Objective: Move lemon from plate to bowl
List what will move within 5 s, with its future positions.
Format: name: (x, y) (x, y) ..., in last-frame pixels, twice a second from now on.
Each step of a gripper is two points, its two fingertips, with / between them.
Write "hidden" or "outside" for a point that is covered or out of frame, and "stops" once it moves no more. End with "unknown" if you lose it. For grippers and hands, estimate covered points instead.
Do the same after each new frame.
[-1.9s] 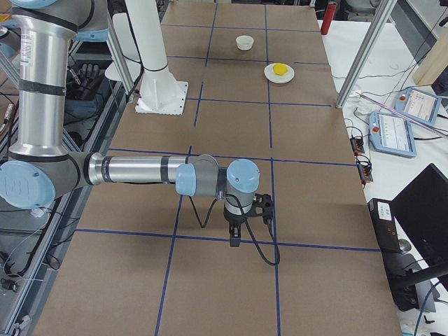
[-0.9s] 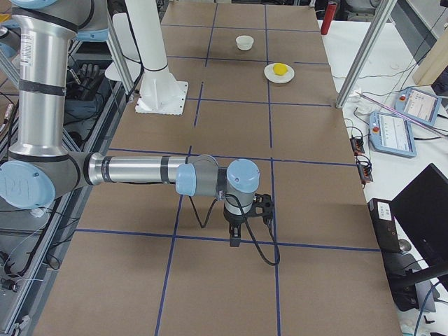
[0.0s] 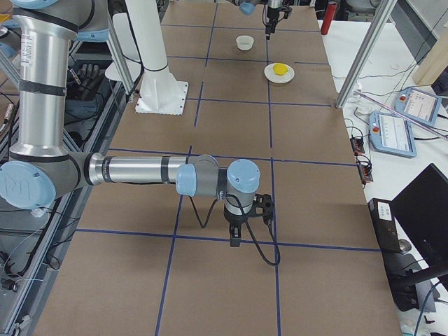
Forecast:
yellow lemon: (280, 69) (280, 69) (280, 69) (280, 69) (280, 66) (280, 63) (280, 58) (266, 50) (252, 42) (243, 37) (244, 40)
robot's left gripper: (272, 36)/(267, 42) (285, 48)/(281, 55) (285, 59)/(281, 66) (284, 65)/(280, 73) (281, 68)/(278, 75) (280, 70)/(278, 75) (279, 59)/(277, 65) (258, 42)/(256, 47) (245, 36)/(243, 41) (243, 39)/(241, 44) (244, 41)/(242, 46)

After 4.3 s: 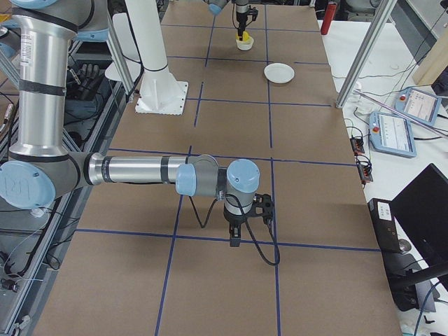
robot's left gripper: (242, 38)/(240, 43) (243, 41)/(241, 46) (244, 42)/(242, 47) (243, 41)/(241, 47) (243, 37)/(240, 43) (247, 16)/(243, 23) outside outside stops

